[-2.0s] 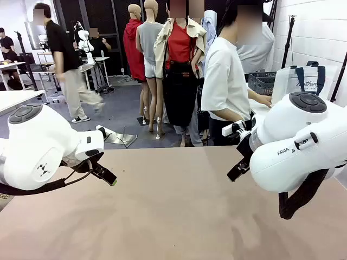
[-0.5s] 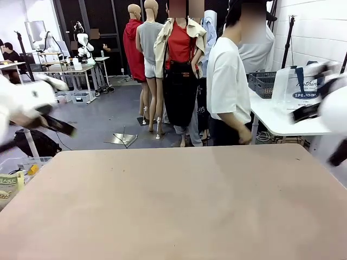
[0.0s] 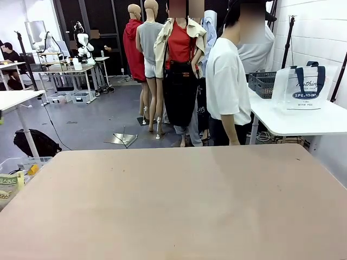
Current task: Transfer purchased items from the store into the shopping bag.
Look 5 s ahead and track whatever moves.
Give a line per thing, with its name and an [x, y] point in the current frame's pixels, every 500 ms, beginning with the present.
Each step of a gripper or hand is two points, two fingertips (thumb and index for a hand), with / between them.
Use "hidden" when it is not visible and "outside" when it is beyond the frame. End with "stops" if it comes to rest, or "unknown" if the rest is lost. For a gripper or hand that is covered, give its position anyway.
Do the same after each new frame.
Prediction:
translucent shopping bag with navy handles: [304, 90] [304, 90] [304, 90] [304, 90] [304, 89] [299, 84] [279, 77] [260, 77] [236, 88] [206, 94] [193, 120]
hand on the left: outside outside [251, 140]/[249, 145] [273, 102]/[272, 108] [278, 95]/[284, 99] [274, 90]/[280, 93] [251, 90]/[258, 91] [235, 90]/[242, 91] [207, 98]/[214, 100] [185, 103]/[190, 107] [178, 107]/[179, 112]
hand on the right: outside outside outside outside outside outside [240, 128]/[240, 132] [236, 131]/[238, 134] [223, 133]/[224, 137] [220, 141]/[223, 145] [223, 143]/[226, 147]
robot's left gripper: [2, 121]/outside outside outside stops

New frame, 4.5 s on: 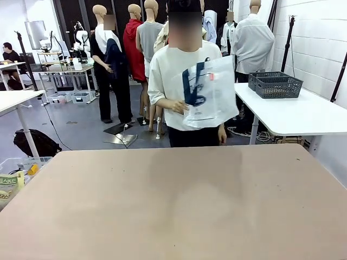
translucent shopping bag with navy handles: [206, 94] [193, 120] [179, 147] [171, 163] stops
hand on the left: [185, 103]/[190, 107] [178, 107]/[179, 112] [170, 112]/[168, 117] [162, 115]/[160, 122] outside outside outside outside outside outside outside
hand on the right: [220, 141]/[223, 145] [223, 143]/[226, 147] [226, 145]/[229, 148] [226, 146]/[229, 149] [222, 146]/[226, 150] [217, 146]/[221, 150] [217, 145]/[221, 148] [219, 144]/[222, 146] [216, 133]/[218, 136] [221, 134]/[226, 137] outside
robot's left gripper: outside outside outside outside outside [76, 79]/[56, 81] [123, 75]/[106, 80] [131, 78]/[114, 83] [157, 98]/[141, 103] [171, 109]/[155, 112] [172, 118]/[156, 121]
robot's right gripper: outside outside outside outside outside [295, 84]/[274, 77] [236, 93]/[218, 85] [233, 93]/[214, 87] [198, 109]/[178, 105] [189, 129]/[169, 125] [185, 131]/[165, 128]

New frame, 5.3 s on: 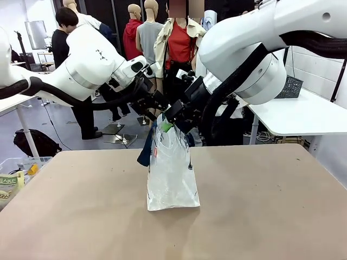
translucent shopping bag with navy handles: [171, 164] [172, 163] [172, 161] [166, 158] [160, 154] [151, 153] [148, 154] [147, 154] [147, 154] [146, 155] [139, 153]
dark gray plastic basket: [279, 87] [279, 87] [279, 87] hidden hidden hidden hidden hidden [229, 100] [213, 105] [217, 126]
hand on the left: outside outside outside outside outside outside outside outside [207, 95]/[211, 102] [190, 95]/[192, 105] [192, 105]/[193, 117]
robot's left gripper: [172, 118]/[157, 121] [168, 118]/[157, 121] [165, 126]/[161, 127] [148, 124]/[148, 124] [121, 128]/[121, 128] [108, 128]/[107, 128] [105, 130]/[104, 130] [106, 130]/[106, 130] [106, 130]/[106, 130] [106, 130]/[105, 130] [94, 125]/[94, 125]
robot's right gripper: [184, 133]/[163, 130] [185, 133]/[168, 130] [179, 134]/[172, 132] [190, 135]/[189, 135] [203, 134]/[203, 134] [201, 130]/[201, 130] [196, 130]/[196, 130] [198, 129]/[197, 129] [198, 129]/[197, 129] [195, 129]/[195, 129] [185, 130]/[184, 130]

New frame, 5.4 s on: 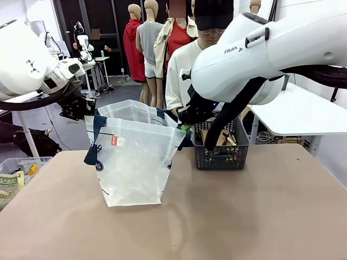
dark gray plastic basket: [221, 142] [228, 158] stops
brown spiral notebook: [217, 140] [223, 157] [223, 157] [223, 157] [223, 157] [223, 157] [225, 154] [212, 133] [178, 103] [162, 132] [146, 161]
black and white marker: [230, 141] [237, 156] [237, 156] [237, 156] [237, 156] [237, 156] [238, 156] hidden [230, 157] stops
hand on the left: [194, 113]/[194, 126] [198, 130]/[196, 151] [198, 130]/[196, 152] [198, 130]/[196, 153] [199, 129]/[196, 145] [208, 133]/[201, 146] [219, 141]/[210, 156] [208, 122]/[202, 131] [184, 86]/[180, 90] [172, 87]/[172, 88] [161, 88]/[165, 87]
hand on the right: [240, 112]/[242, 121] [244, 127]/[249, 135] [244, 127]/[249, 135] [244, 127]/[249, 135] [244, 127]/[249, 135] [244, 127]/[250, 136] [244, 127]/[251, 137] [243, 127]/[252, 139] [243, 127]/[253, 140] [243, 127]/[252, 139] [243, 127]/[250, 137]

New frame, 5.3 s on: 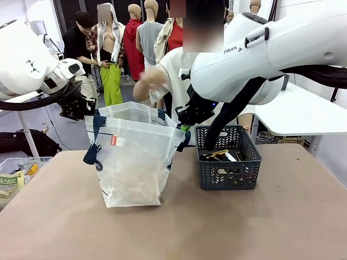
black and white marker: [230, 157] [230, 157] [231, 158] [231, 158] hidden hidden [220, 129] [192, 121] [165, 114] [150, 114] hidden
hand on the left: [154, 88]/[160, 86] [224, 141]/[216, 148] [239, 154]/[230, 161] [241, 157]/[233, 162] [232, 155]/[230, 164] [228, 146]/[223, 151] [218, 137]/[212, 140] [191, 128]/[185, 133] [163, 119]/[158, 125] [153, 112]/[149, 119] [172, 93]/[173, 99]

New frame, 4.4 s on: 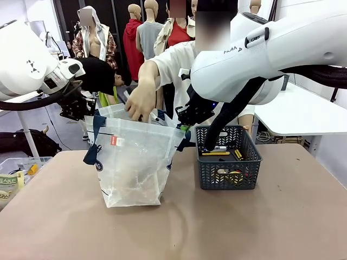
yellow utility knife: [216, 154] [216, 154] [216, 154] [216, 154] [215, 154] [214, 148] [205, 121] [167, 94] [127, 108] hidden hidden
pink and black pen: [243, 166] [243, 166] [243, 166] [243, 166] [242, 166] [239, 159] [236, 129] hidden [164, 88] hidden hidden
hand on the left: [149, 116]/[144, 123] [168, 97]/[168, 103] [204, 106]/[205, 114] [240, 155]/[234, 163] [239, 155]/[234, 163] [235, 152]/[229, 156] [223, 124]/[219, 124] [186, 89]/[190, 93] [159, 96]/[153, 101] [163, 97]/[155, 102] [189, 99]/[183, 106]

